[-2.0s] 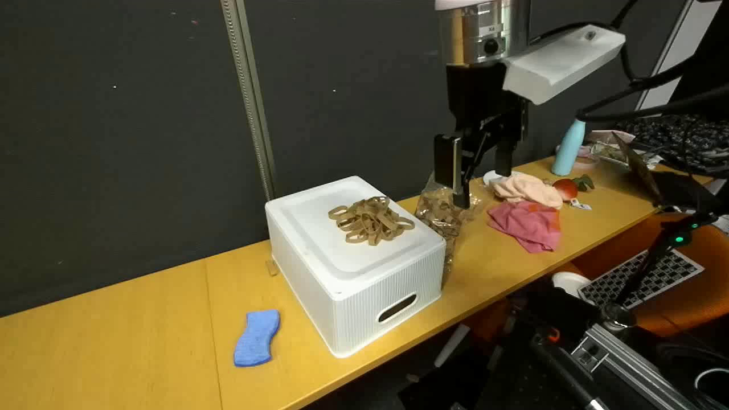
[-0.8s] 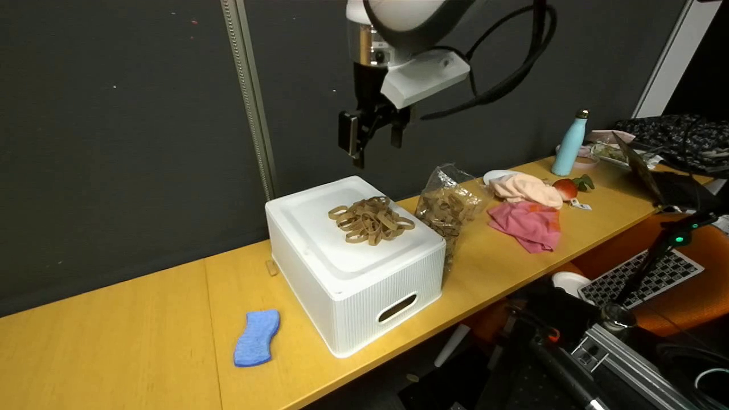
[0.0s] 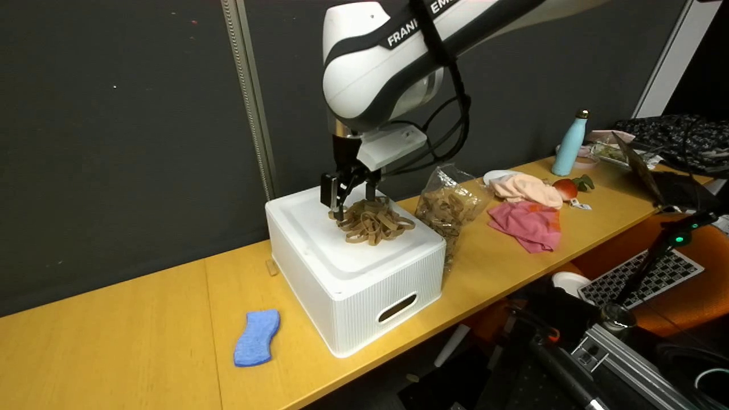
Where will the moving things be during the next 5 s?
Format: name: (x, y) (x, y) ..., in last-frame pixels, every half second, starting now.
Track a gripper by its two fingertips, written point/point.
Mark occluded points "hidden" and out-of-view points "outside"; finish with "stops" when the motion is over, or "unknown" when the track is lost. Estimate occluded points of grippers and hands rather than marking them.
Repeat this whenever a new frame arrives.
bunch of tan rubber bands: (369, 218) (369, 218) (370, 220) (370, 222) (379, 204) (392, 176) (404, 149) (443, 143) (473, 161) (471, 182) (456, 193)
gripper: (370, 199)/(341, 217) (376, 203)/(349, 221) (386, 210)/(359, 228) (378, 218)/(365, 227) (374, 216)/(371, 218) (374, 190)/(371, 192) (400, 150)/(396, 152) (450, 134)/(446, 136) (481, 161)/(477, 162) (475, 182)/(472, 182) (463, 192)/(460, 193)

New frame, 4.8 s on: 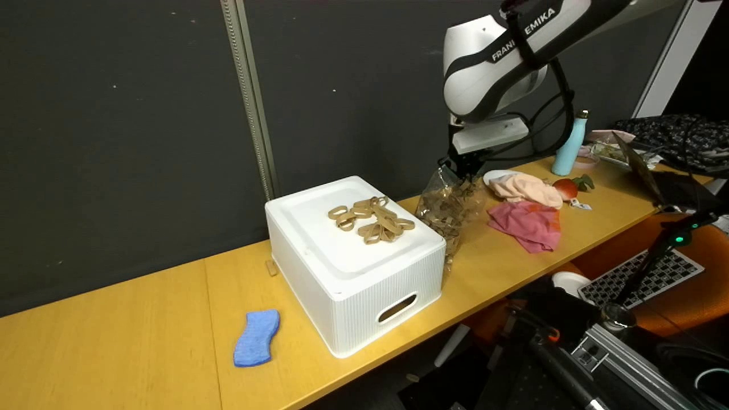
bunch of tan rubber bands: (462, 192) (446, 194) (435, 194) (450, 186) (465, 184) (459, 190) (450, 198) stops
gripper: (468, 188)/(465, 189) (454, 195)/(450, 196) (431, 191)/(427, 191) (447, 189)/(444, 189) (472, 177)/(469, 178) (458, 189)/(455, 190) (463, 186)/(444, 190) (464, 156)/(428, 163) (419, 169)/(382, 180) (409, 206)/(375, 221) (397, 219)/(373, 231)

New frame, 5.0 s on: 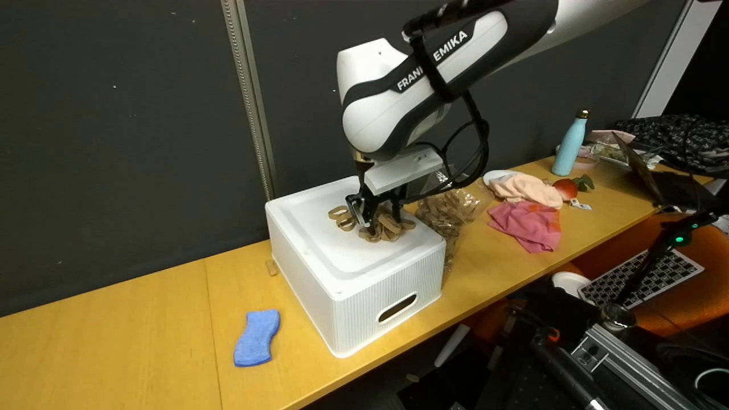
bunch of tan rubber bands: (380, 230) (392, 208) (403, 186) (428, 165) (470, 159) (477, 187) (469, 189) (462, 192) (454, 195) stops
bunch of tan rubber bands: (395, 228) (397, 235) (398, 241) stops
gripper: (397, 219)/(373, 231) (388, 225)/(384, 227) (389, 203)/(388, 204) (429, 150)/(427, 151) (475, 152)/(473, 152) (479, 186)/(477, 187) (470, 184)/(468, 184) (463, 184)/(462, 184) (456, 179)/(445, 183) (463, 141)/(431, 149) (415, 148)/(379, 161)

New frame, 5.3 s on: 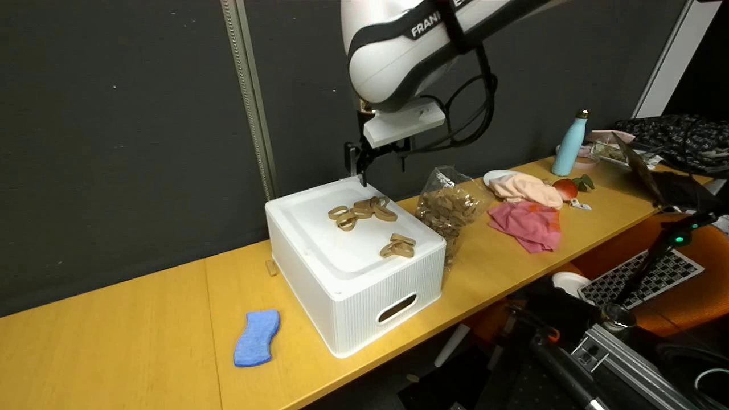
bunch of tan rubber bands: (364, 215) (364, 215) (364, 215) (364, 215) (368, 214) (368, 211) (368, 208) (400, 195) (444, 179) (484, 165) (478, 178)
gripper: (400, 169)/(366, 183) (380, 196)/(348, 211) (379, 204)/(348, 221) (383, 205)/(352, 221) (381, 209)/(357, 222) (372, 214)/(365, 218) (370, 208)/(367, 210) (389, 166)/(386, 168) (450, 141)/(447, 142) (490, 158)/(487, 158) (486, 176)/(483, 177)

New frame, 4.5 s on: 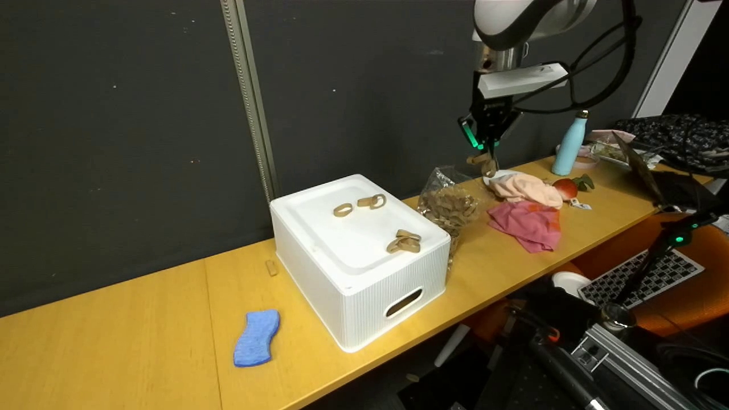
bunch of tan rubber bands: (484, 164) (478, 177) (473, 190) (469, 191) (465, 193) (461, 194) (461, 198) stops
gripper: (489, 156)/(486, 157) (486, 175)/(483, 175) (477, 183)/(474, 184) (462, 184)/(459, 185) (477, 180)/(475, 181) (465, 185)/(462, 186) (462, 176)/(448, 180) (449, 148)/(415, 155) (409, 149)/(374, 155) (398, 179)/(368, 188) (383, 197)/(355, 210)

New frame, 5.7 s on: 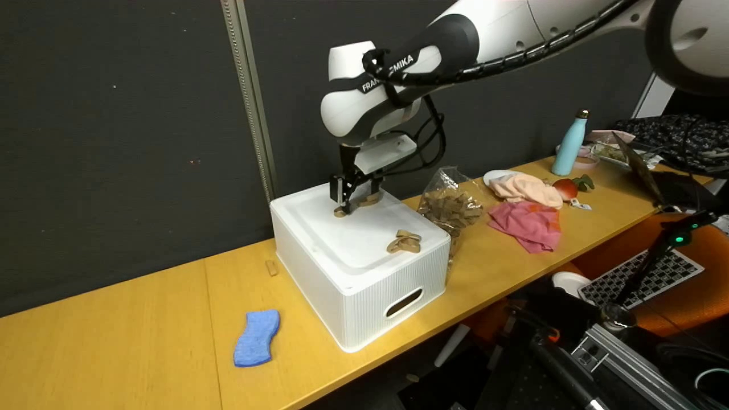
bunch of tan rubber bands: (359, 205) (355, 204) (355, 203) (361, 191) (385, 172) (441, 162) (474, 166) (474, 177) (470, 185) (463, 189) (456, 194)
gripper: (375, 196)/(348, 210) (366, 201)/(351, 209) (356, 204)/(355, 204) (361, 191)/(360, 192) (382, 170)/(381, 170) (446, 155)/(444, 156) (495, 167)/(493, 167) (485, 177)/(484, 178) (463, 179)/(461, 179) (457, 180)/(454, 180) (460, 171)/(440, 178)

